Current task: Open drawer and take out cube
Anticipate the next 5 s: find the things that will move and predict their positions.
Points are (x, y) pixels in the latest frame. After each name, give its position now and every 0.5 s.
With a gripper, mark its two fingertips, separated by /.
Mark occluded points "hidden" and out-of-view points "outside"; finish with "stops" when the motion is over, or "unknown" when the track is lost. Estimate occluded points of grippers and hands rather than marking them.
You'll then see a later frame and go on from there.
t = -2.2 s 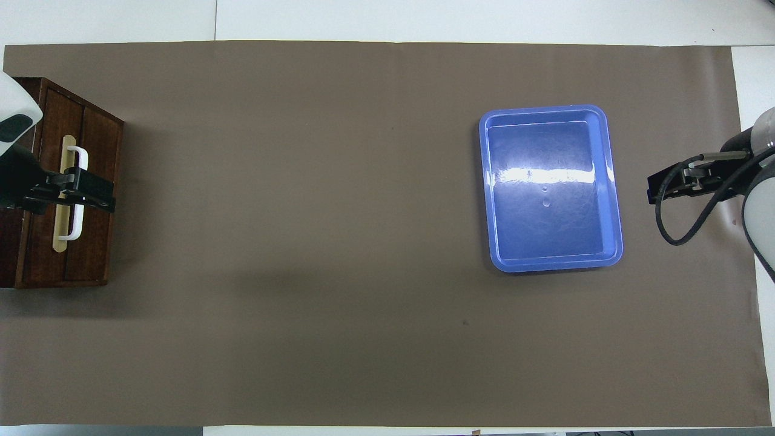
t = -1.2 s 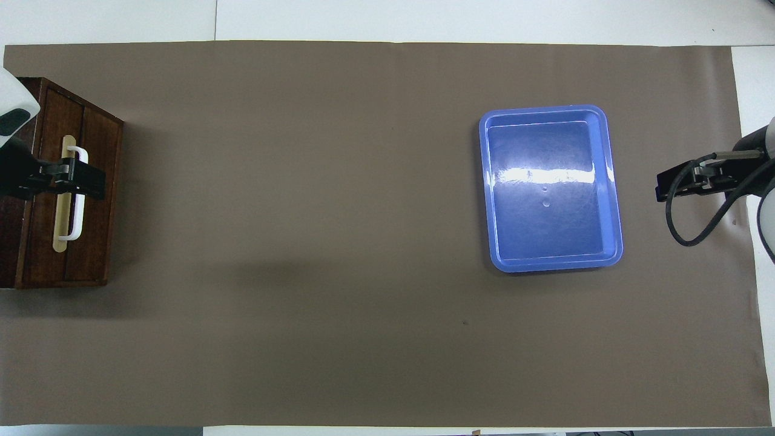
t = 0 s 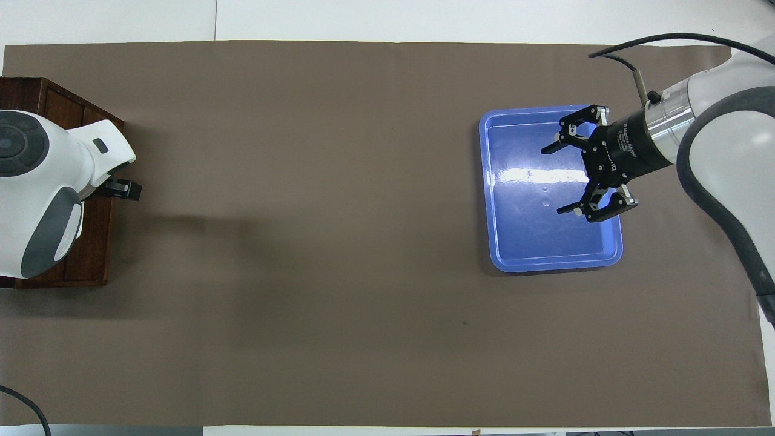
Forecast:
wooden drawer with white handle: (51, 189) (52, 189) (64, 189) (84, 190) (90, 190) stops
robot's left gripper: (120, 190)/(62, 179) (128, 189)/(74, 178) (174, 178)/(121, 175) (204, 178)/(153, 178) (214, 177)/(163, 179) (218, 178)/(168, 179) (209, 163)/(155, 167) (143, 141)/(86, 162) (70, 149)/(31, 193) (88, 174)/(60, 219) (86, 180)/(64, 226)
robot's right gripper: (560, 208)/(545, 153) (526, 202)/(516, 149) (526, 207)/(511, 154) (521, 204)/(509, 150) (532, 202)/(522, 148) (527, 203)/(518, 149) (527, 203)/(518, 150) (519, 207)/(508, 153) (518, 211)/(506, 157) stops

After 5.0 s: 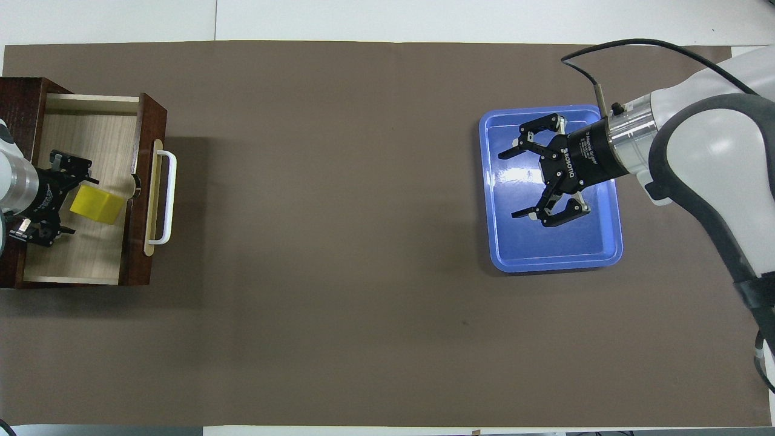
yellow cube: (98, 205) (97, 202) (102, 184) (155, 162) (260, 174) (317, 191) (321, 193) stops
robot's left gripper: (87, 180)/(65, 226) (88, 188)/(76, 215) (76, 164)/(65, 194) (144, 143)/(139, 174) (256, 167)/(263, 197) (301, 181)/(308, 211) stops
robot's right gripper: (514, 212)/(501, 159) (514, 212)/(502, 159) (515, 212)/(503, 158) (516, 212)/(503, 159) (508, 214)/(494, 160) (469, 217)/(452, 162) (428, 191)/(407, 141) (372, 207)/(352, 159) (366, 216)/(345, 168) (351, 211)/(335, 161) (344, 210)/(328, 160)

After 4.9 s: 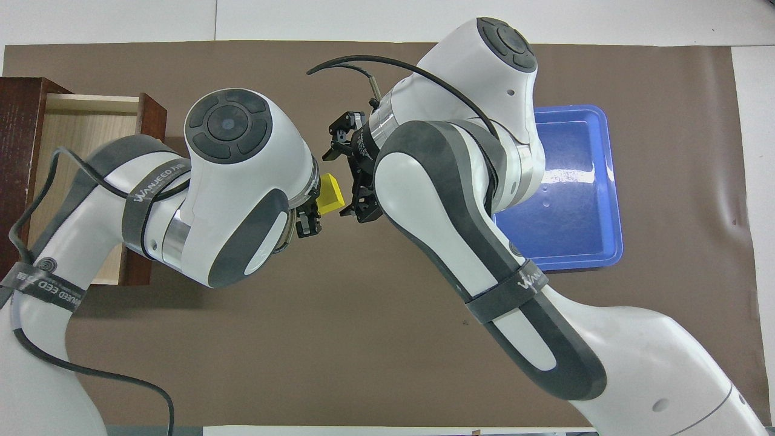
wooden drawer with white handle: (93, 190) (93, 190) (93, 190) (93, 190) (93, 190) (93, 190) (93, 190) (82, 190) (59, 189) (51, 189) (51, 189)
yellow cube: (325, 195) (325, 195) (325, 196) (325, 195) (379, 177) (488, 158) (544, 177) (549, 189) (545, 195) stops
robot's left gripper: (306, 183)/(313, 213) (306, 183)/(313, 212) (306, 184)/(313, 214) (307, 184)/(313, 214) (293, 171)/(302, 219) (218, 159)/(218, 208) (169, 159)/(164, 206) (138, 157)/(129, 205) (66, 156)/(57, 205) (65, 157)/(49, 205) (100, 167)/(53, 207)
robot's right gripper: (345, 209)/(329, 159) (337, 212)/(321, 163) (338, 213)/(325, 168) (333, 206)/(325, 177) (356, 191)/(347, 162) (524, 168)/(516, 140) (552, 190)/(549, 164) (553, 204)/(549, 179) (550, 208)/(547, 183) (552, 216)/(545, 178) (553, 217)/(543, 169)

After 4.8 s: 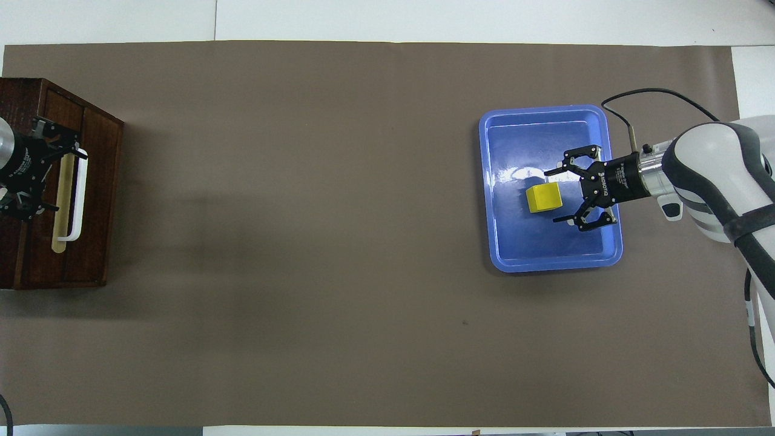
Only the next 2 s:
robot's left gripper: (88, 157)/(54, 203) (101, 201)/(37, 224) (122, 205)/(58, 214) (125, 203)/(61, 204) (130, 200)/(65, 199)
robot's right gripper: (554, 216)/(546, 171) (580, 231)/(558, 180) (638, 231)/(586, 202) (694, 214)/(629, 212) (701, 220)/(636, 217)

